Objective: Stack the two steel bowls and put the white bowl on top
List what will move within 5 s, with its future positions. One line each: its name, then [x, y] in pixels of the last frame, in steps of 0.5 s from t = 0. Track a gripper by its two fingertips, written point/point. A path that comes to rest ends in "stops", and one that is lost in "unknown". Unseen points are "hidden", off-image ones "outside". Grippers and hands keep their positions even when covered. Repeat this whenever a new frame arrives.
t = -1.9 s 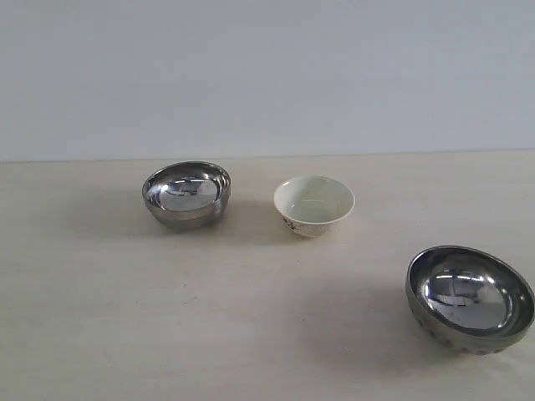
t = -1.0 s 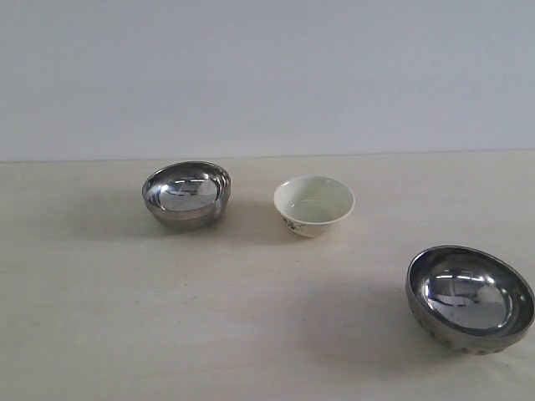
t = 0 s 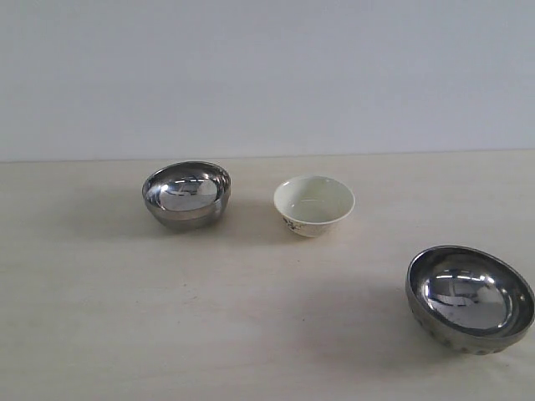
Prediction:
smooth steel bowl: [186, 195] [186, 195] [186, 195] [186, 195] [186, 196] [190, 200] [199, 211] [208, 221] [247, 242] [286, 269] [296, 281]
robot's left gripper: outside outside [44, 177]/[47, 176] [73, 178]/[127, 174] [152, 189]/[194, 190] [168, 196]/[175, 196] [170, 180]/[177, 180] [159, 187]/[167, 186] [235, 226]/[243, 226] [271, 241]/[279, 243] [270, 268]/[279, 269]

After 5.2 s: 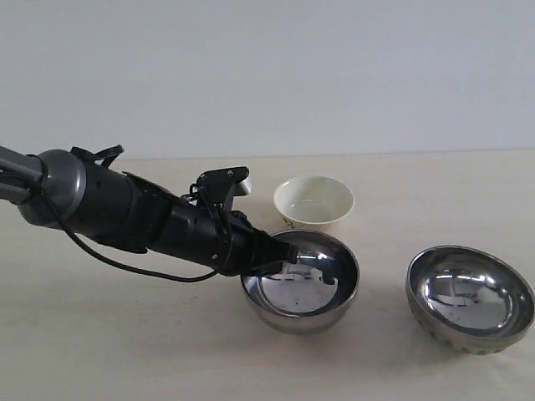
smooth steel bowl: [300, 282] [308, 293] [316, 301] stops
robot's left gripper: [278, 262]/[286, 263] [299, 282]/[307, 283] [297, 283]/[305, 285] [285, 276]/[314, 286] [290, 214]/[311, 221] [240, 196]/[242, 198] [151, 118]/[154, 119] [123, 76]/[126, 77] [122, 83]/[126, 85] [90, 126]/[94, 127] outside

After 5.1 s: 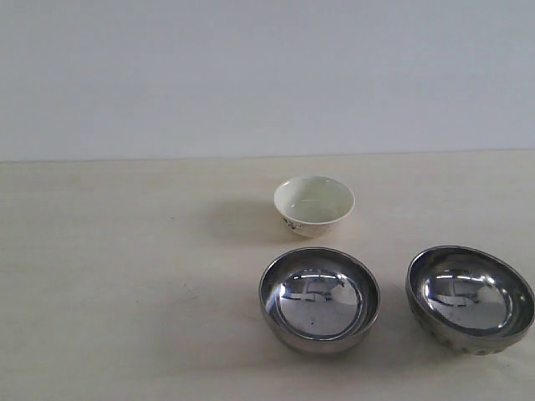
robot's right gripper: outside outside outside outside outside outside outside outside outside outside [527, 178]/outside

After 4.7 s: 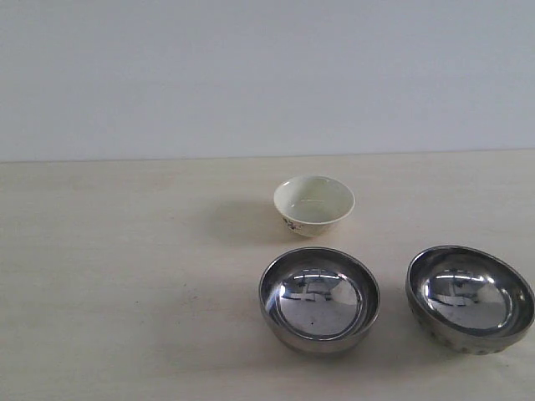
dimpled steel bowl: [470, 299] [470, 299] [469, 299] [467, 299] [466, 298] [462, 293] [452, 267] [422, 245] [365, 246] [333, 266] [334, 273]
robot's right gripper: outside [488, 251]/outside [470, 269]/[520, 265] [481, 302]/[530, 297] [470, 314]/[516, 309] [472, 303]/[494, 301] [490, 271]/[492, 271] [472, 229]/[474, 229] [392, 248]/[393, 248] [365, 267]/[366, 267] [366, 265]/[368, 265]

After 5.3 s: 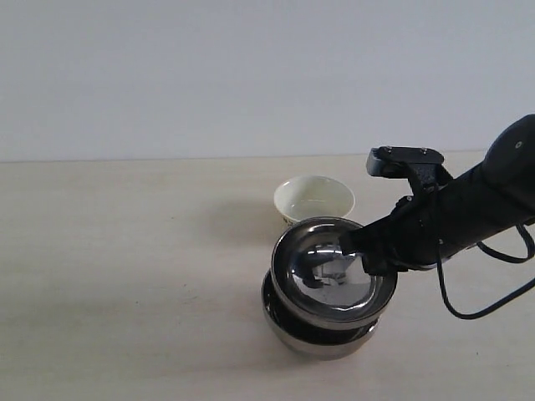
smooth steel bowl: [321, 304] [327, 304] [327, 304] [327, 305] [328, 306] [328, 306] [322, 306] [313, 306] stops
dimpled steel bowl: [334, 275] [328, 290] [328, 290] [328, 291] [329, 292] [329, 292] [323, 292] [314, 292] [313, 294] stops
robot's right gripper: [365, 265]/[368, 265] [349, 265]/[382, 263] [352, 213]/[353, 213] [377, 264]/[378, 264] [374, 259]/[374, 259] [293, 267]/[293, 267] [267, 289]/[267, 289] [253, 271]/[253, 270] [255, 292]/[255, 292] [253, 276]/[253, 276] [293, 285]/[293, 285]

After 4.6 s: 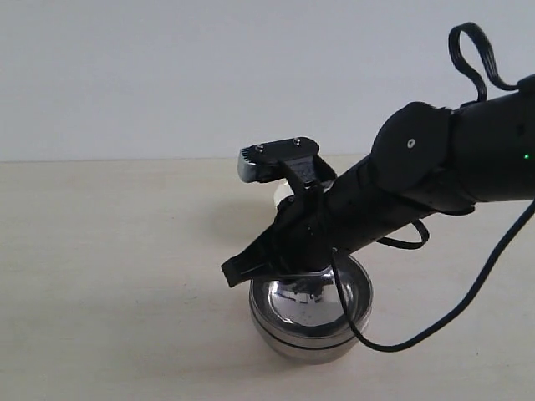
dimpled steel bowl: [311, 297] [312, 297] [322, 300] stops
white ceramic bowl: [314, 206] [314, 206] [314, 206] [314, 206] [314, 206] [314, 206] [316, 190] [321, 189] [328, 222] [335, 255] [326, 276]
robot's right gripper: [254, 274]/[254, 274] [305, 289]/[305, 288] [338, 311]/[338, 311] [332, 213]/[332, 212] [355, 191]/[396, 187] [322, 203]/[357, 203] [335, 199]/[337, 199] [340, 150]/[342, 150] [367, 185]/[370, 185] [355, 244]/[357, 244] [347, 272]/[350, 271]

